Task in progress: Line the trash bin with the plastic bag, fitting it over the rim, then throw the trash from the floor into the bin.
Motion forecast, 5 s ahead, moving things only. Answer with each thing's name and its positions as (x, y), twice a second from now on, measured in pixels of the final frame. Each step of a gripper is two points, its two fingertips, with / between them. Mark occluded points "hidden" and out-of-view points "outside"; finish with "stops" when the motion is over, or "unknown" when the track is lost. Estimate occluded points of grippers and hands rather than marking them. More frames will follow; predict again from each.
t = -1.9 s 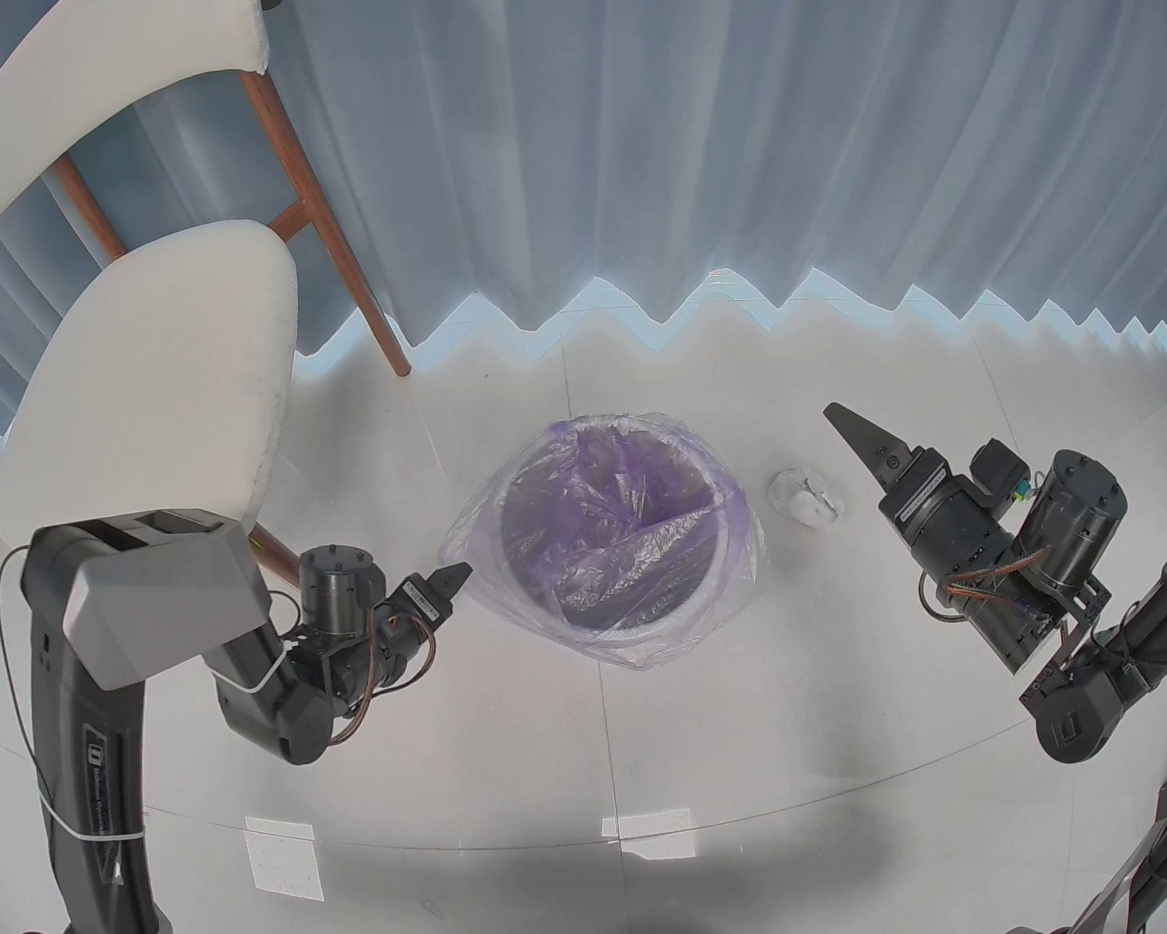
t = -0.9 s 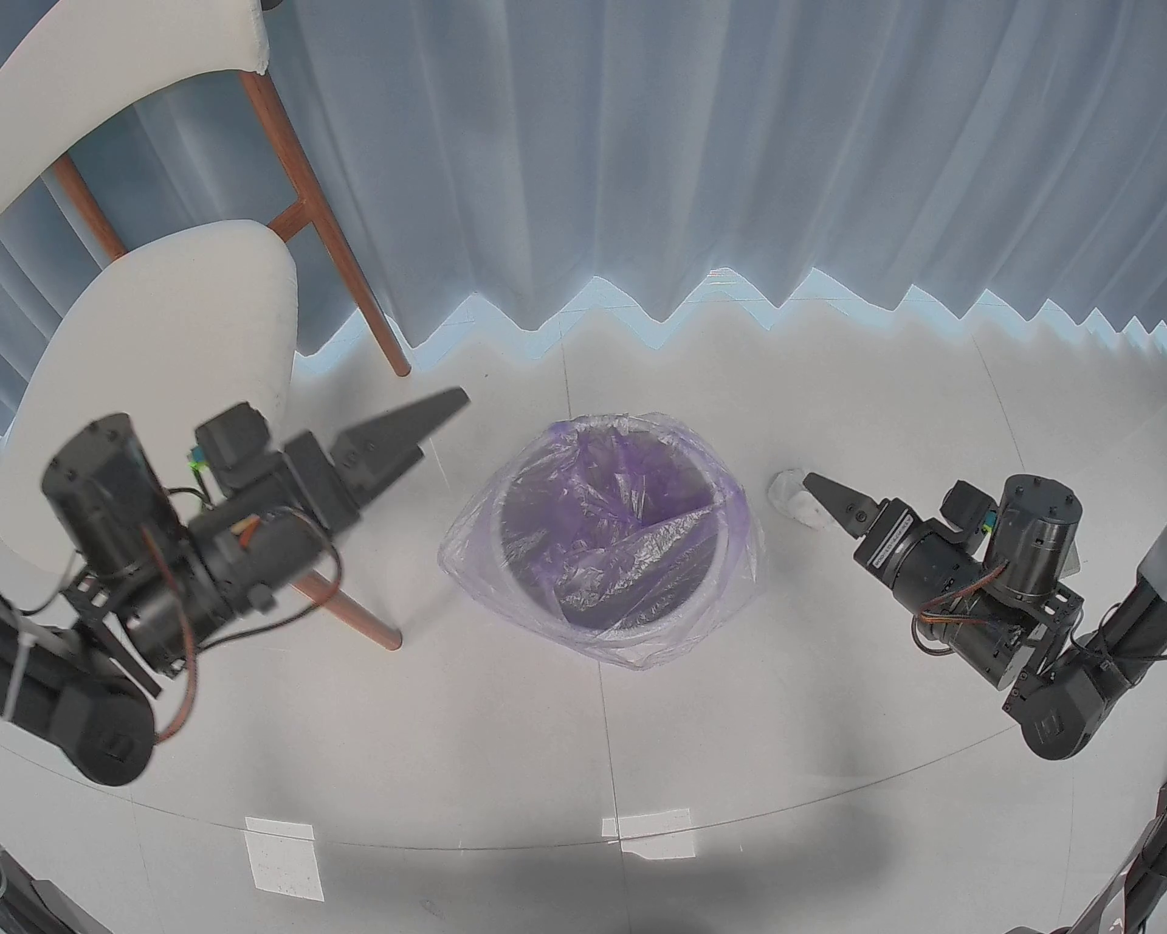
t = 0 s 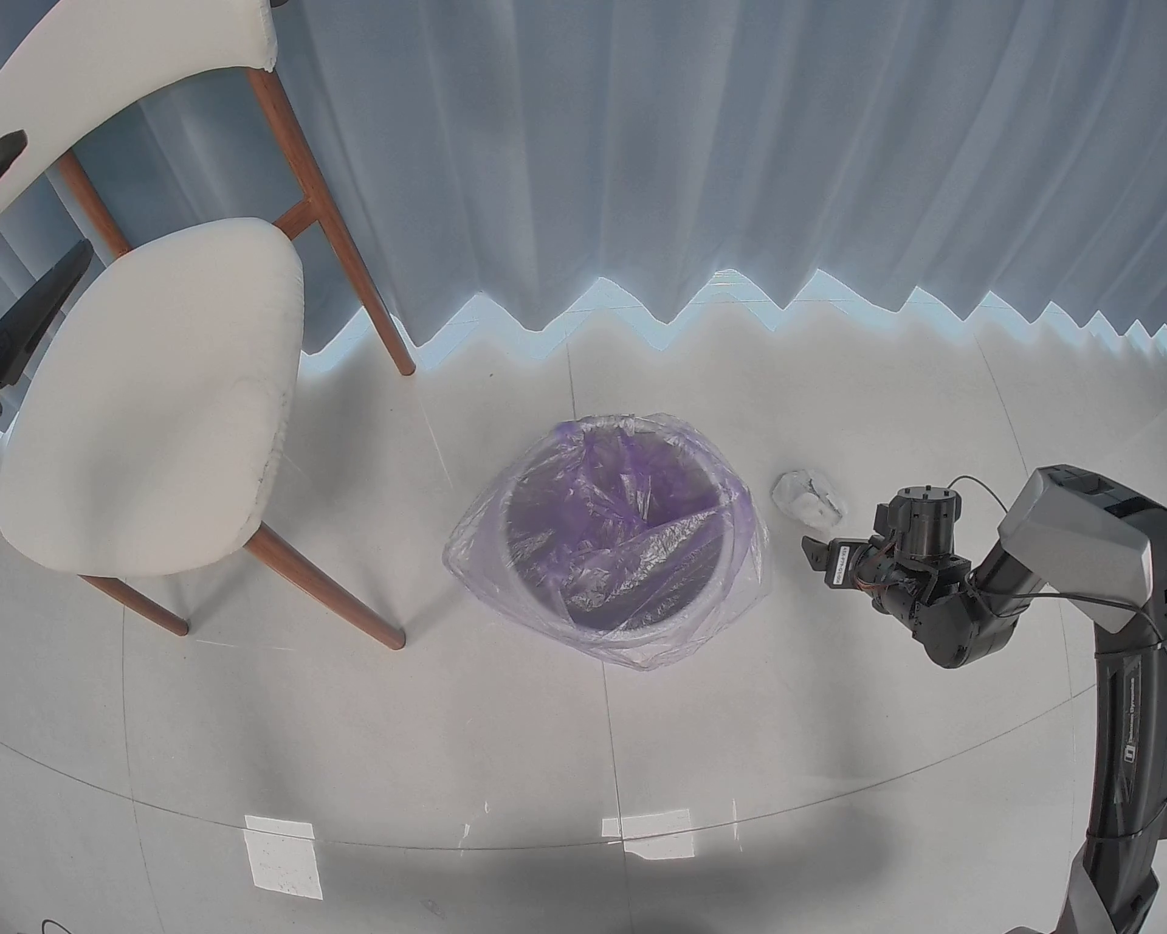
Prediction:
crumpled white paper wad: (810, 498) (770, 504) (757, 530) (760, 544) (762, 541) (735, 523) (683, 513) (593, 524) (531, 540) (501, 606) (470, 685)
robot's left gripper: (77, 237)/(8, 136) (67, 259)/outside (43, 306)/outside (36, 300)/outside (33, 296)/outside (30, 294)/outside (19, 302)/outside (15, 302)/outside (19, 309)/outside stops
robot's right gripper: (806, 545)/(872, 547) (796, 571)/(861, 569) (759, 576)/(825, 568) (739, 571)/(804, 561) (763, 565)/(768, 565) (766, 476)/(772, 478) (684, 522)/(689, 523) (604, 534)/(610, 533) (543, 554)/(550, 553) (513, 618)/(519, 616) (474, 707)/(480, 705)

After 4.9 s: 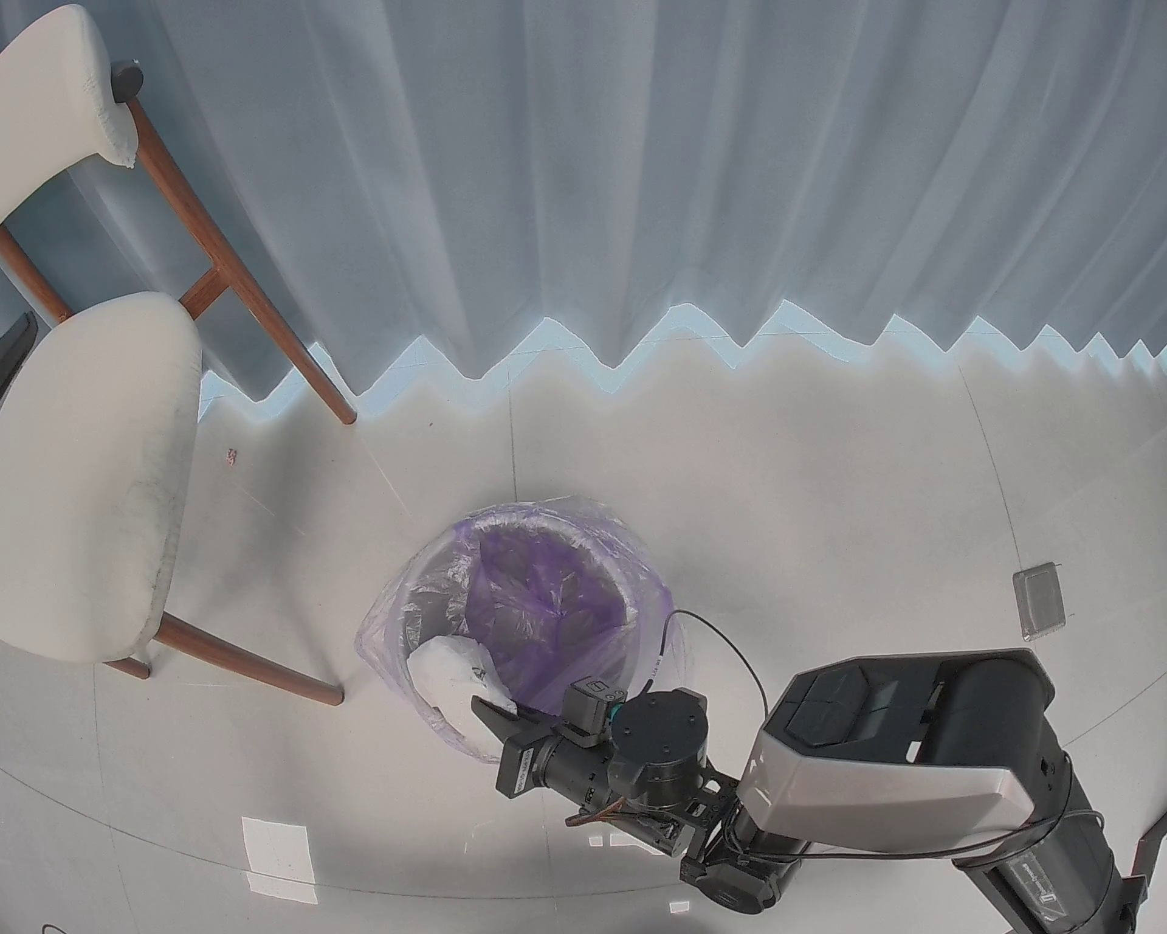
crumpled white paper wad: (463, 697) (513, 605) (526, 589) (540, 607) stops
robot's left gripper: (19, 310)/outside (20, 314)/outside (17, 316)/outside (16, 316)/outside (16, 316)/outside (13, 357)/outside outside outside outside outside (21, 841)/outside
robot's right gripper: (476, 707)/(482, 705) (527, 610)/(534, 609) (533, 600)/(544, 598) (493, 605)/(575, 591) (568, 588)/(659, 573) (729, 712)/(821, 673) (882, 693)/(961, 647) (1056, 723)/(1117, 683) (1085, 785)/(1140, 738) (1082, 797)/(1138, 742) (1091, 799)/(1145, 742)

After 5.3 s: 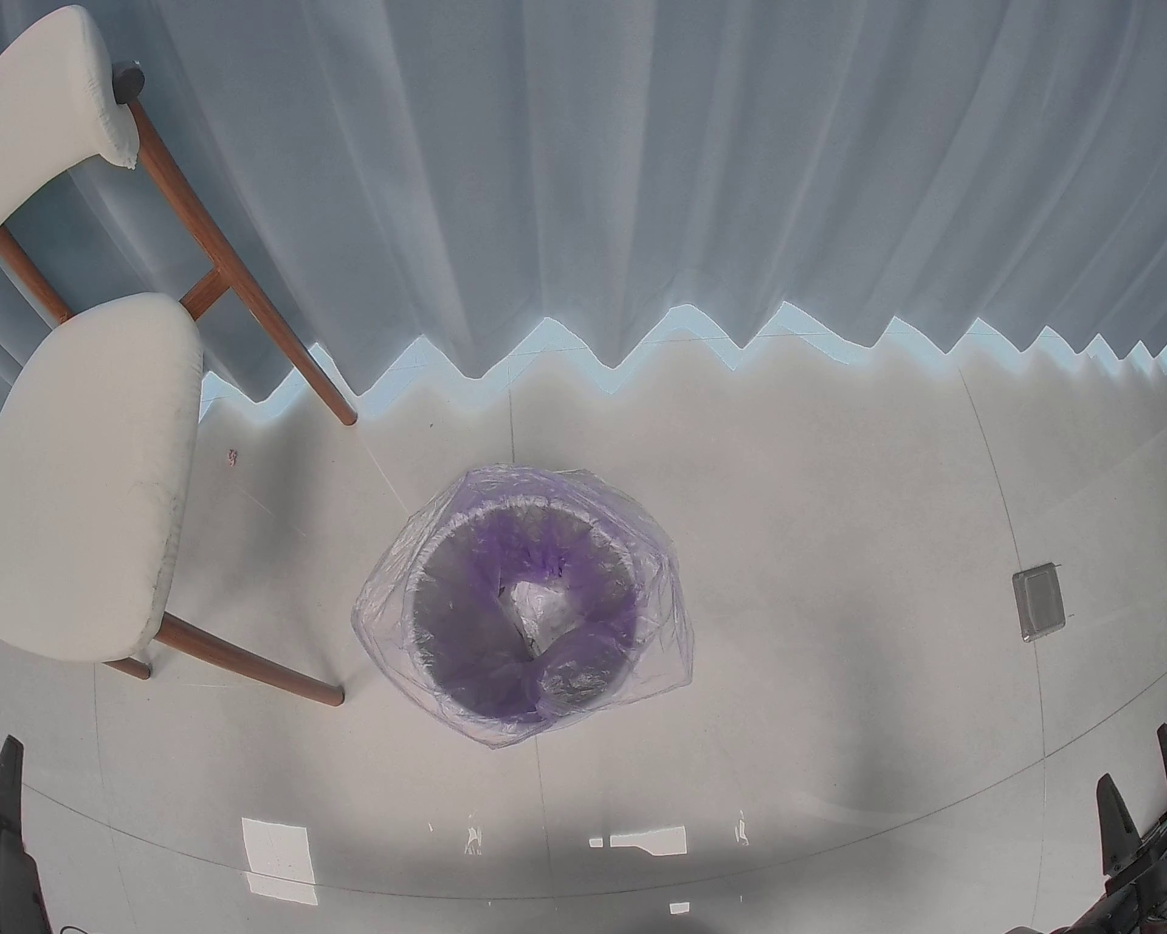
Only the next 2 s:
robot's left gripper: (11, 741)/(8, 839) (58, 781)/(140, 830) (8, 778)/(85, 795) (56, 783)/(142, 832) (55, 787)/(139, 830)
robot's right gripper: (1101, 785)/(1155, 736) (1077, 824)/(1128, 754) (1080, 807)/(1140, 747) stops

